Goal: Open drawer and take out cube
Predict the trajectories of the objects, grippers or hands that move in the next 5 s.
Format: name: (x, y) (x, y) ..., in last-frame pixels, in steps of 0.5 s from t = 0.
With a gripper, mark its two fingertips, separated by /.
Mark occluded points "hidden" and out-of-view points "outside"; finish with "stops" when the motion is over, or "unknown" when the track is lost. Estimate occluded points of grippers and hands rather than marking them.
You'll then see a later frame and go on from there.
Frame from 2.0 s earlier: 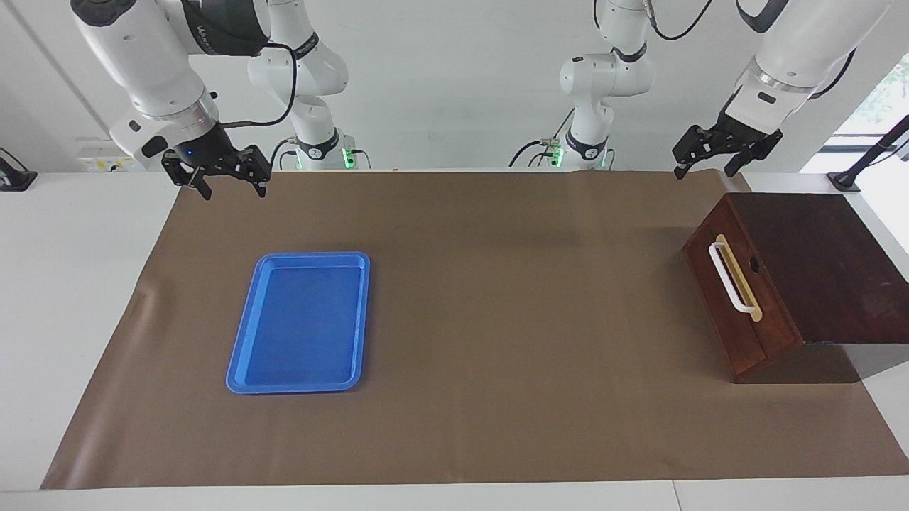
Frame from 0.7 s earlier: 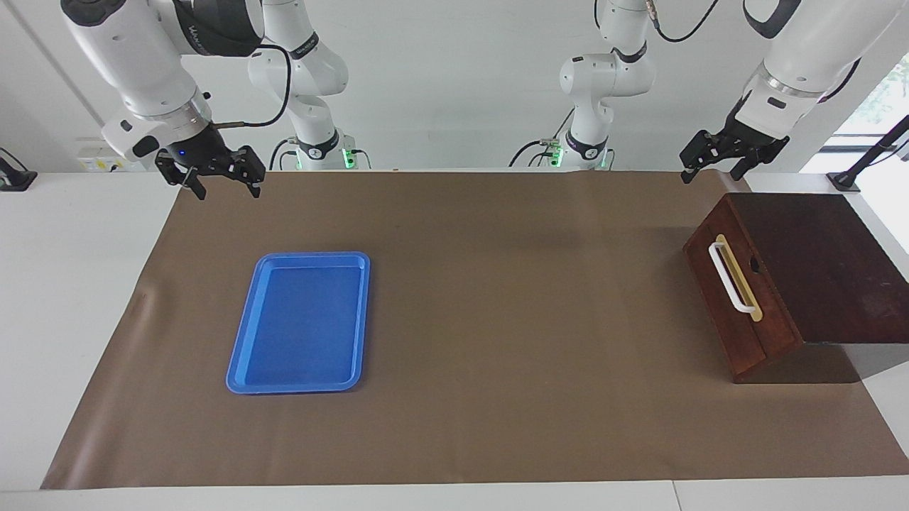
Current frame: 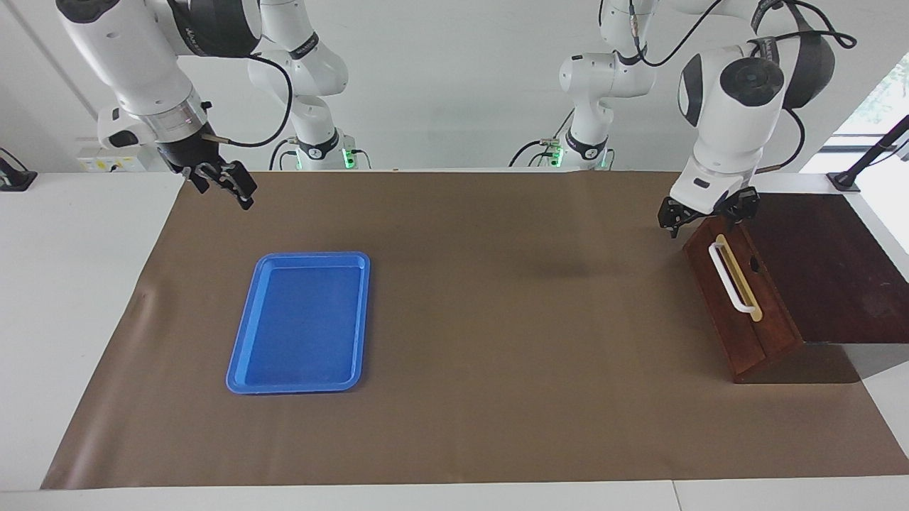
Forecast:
wooden drawer with white handle: (785, 282) (785, 282) (785, 282) (785, 282) (783, 282) (768, 284) (742, 284) (708, 284) stops
yellow cube: hidden hidden hidden hidden hidden (751, 277) (732, 277) (693, 277) stops
robot's left gripper: (677, 233)/(727, 227) (679, 269)/(727, 265) (693, 280)/(742, 276) (688, 284)/(736, 280) (684, 287)/(730, 282) (665, 290)/(711, 286) (634, 289)/(679, 288) (602, 286)/(645, 286) (606, 282)/(651, 282) (623, 267)/(671, 261) (710, 272)/(735, 242)
robot's right gripper: (205, 191)/(247, 205) (231, 186)/(252, 216) (267, 195)/(273, 231) (314, 214)/(315, 252) (331, 225)/(329, 265) (358, 236)/(358, 274) (382, 237)/(388, 272) (392, 239)/(398, 274) (402, 240)/(406, 276) stops

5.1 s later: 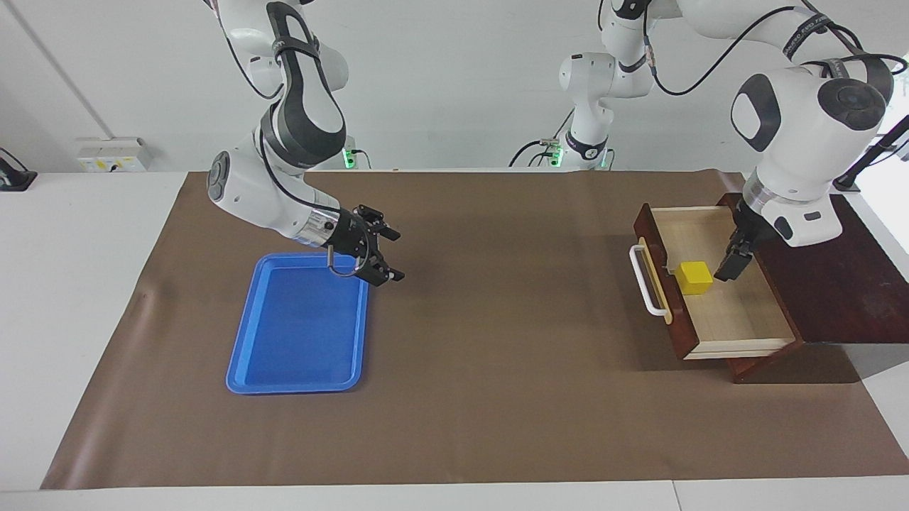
yellow cube: (693, 277) (693, 277) (693, 277) (693, 277) (691, 275) (690, 274) (686, 271) (605, 273) (533, 254) (501, 247) (477, 251)
robot's left gripper: (721, 276)/(736, 242) (728, 293)/(714, 254) (718, 291)/(703, 254) (714, 290)/(698, 253) (706, 285)/(696, 260) (708, 285)/(699, 263) (711, 282)/(700, 259) (624, 282)/(614, 259) (545, 262)/(537, 240) (505, 260)/(499, 240) (492, 259)/(486, 239)
robot's right gripper: (398, 239)/(402, 276) (397, 238)/(402, 274) (399, 236)/(404, 273) (399, 238)/(403, 275) (392, 241)/(395, 278) (402, 241)/(401, 280) (412, 240)/(413, 278) (419, 240)/(421, 277) (426, 232)/(434, 267) stops

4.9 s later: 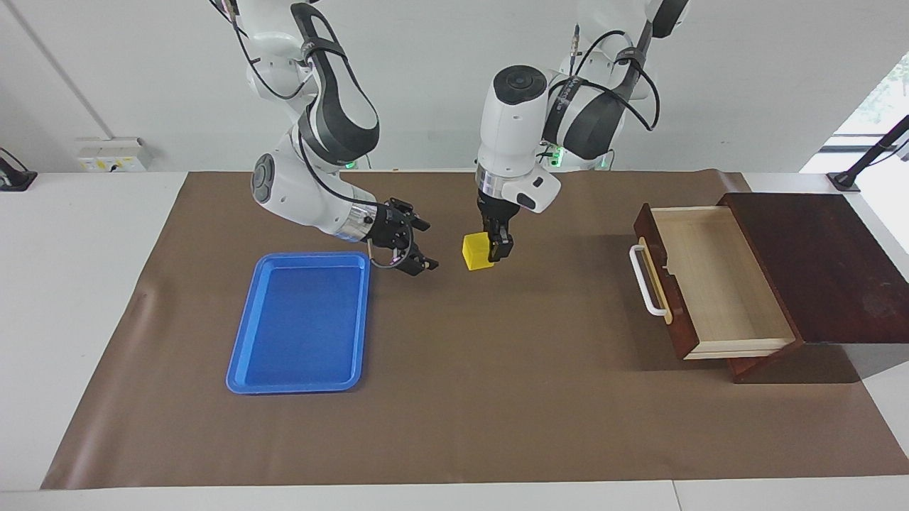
robot's right gripper: (427, 230)/(435, 265) (433, 227)/(441, 262) (437, 224)/(445, 260) (437, 228)/(451, 258) (435, 232)/(448, 262) (441, 240)/(454, 271) (449, 244)/(462, 276) (460, 238)/(473, 270) (460, 240)/(473, 270) (460, 240)/(472, 271) (463, 250)/(471, 269)

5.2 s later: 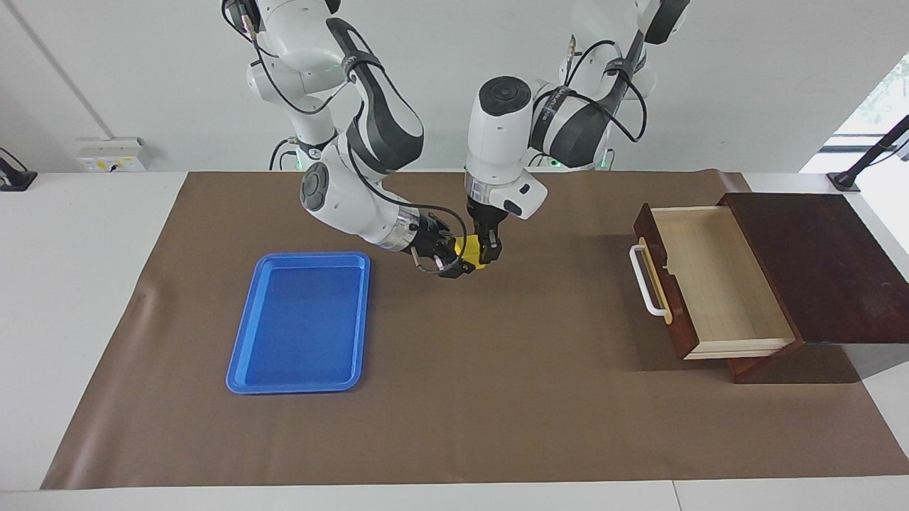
wooden drawer with white handle: (707, 284) (707, 284) (707, 284) (707, 284) (707, 284) (707, 284) (707, 284) (707, 284) (721, 284) (741, 284) (777, 284)
yellow cube: (470, 253) (465, 256) (426, 270) (383, 284) (329, 297) (307, 288) (297, 287) (290, 285) (290, 287) (290, 287) (276, 291)
robot's left gripper: (485, 262)/(480, 242) (492, 268)/(483, 236) (529, 276)/(514, 240) (581, 288)/(564, 251) (630, 294)/(613, 255) (658, 292)/(641, 253) (660, 296)/(643, 258) (668, 297)/(652, 259) (681, 296)/(668, 258) (721, 295)/(707, 257) (747, 294)/(733, 256)
robot's right gripper: (464, 250)/(471, 269) (457, 254)/(464, 273) (438, 264)/(443, 285) (380, 281)/(381, 303) (319, 293)/(314, 315) (309, 283)/(307, 304) (299, 282)/(296, 302) (293, 281)/(291, 300) (293, 282)/(290, 301) (291, 284)/(288, 302) (277, 274)/(273, 301)

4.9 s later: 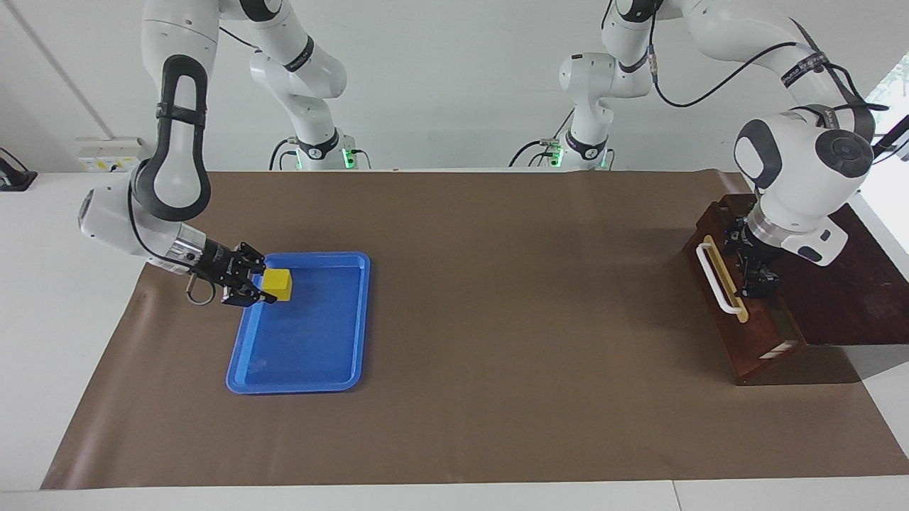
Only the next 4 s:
yellow cube: (276, 284) (276, 306) stops
robot's left gripper: (742, 294)/(728, 256) (753, 293)/(740, 256) (752, 293)/(740, 255) (760, 281)/(748, 243) (738, 242)/(738, 206) (686, 201)/(717, 180) (668, 186)/(710, 178) stops
robot's right gripper: (279, 280)/(276, 300) (284, 269)/(280, 302) (285, 266)/(281, 301) (265, 239)/(271, 271) (248, 214)/(271, 238) (226, 180)/(265, 191) (194, 181)/(243, 184) stops

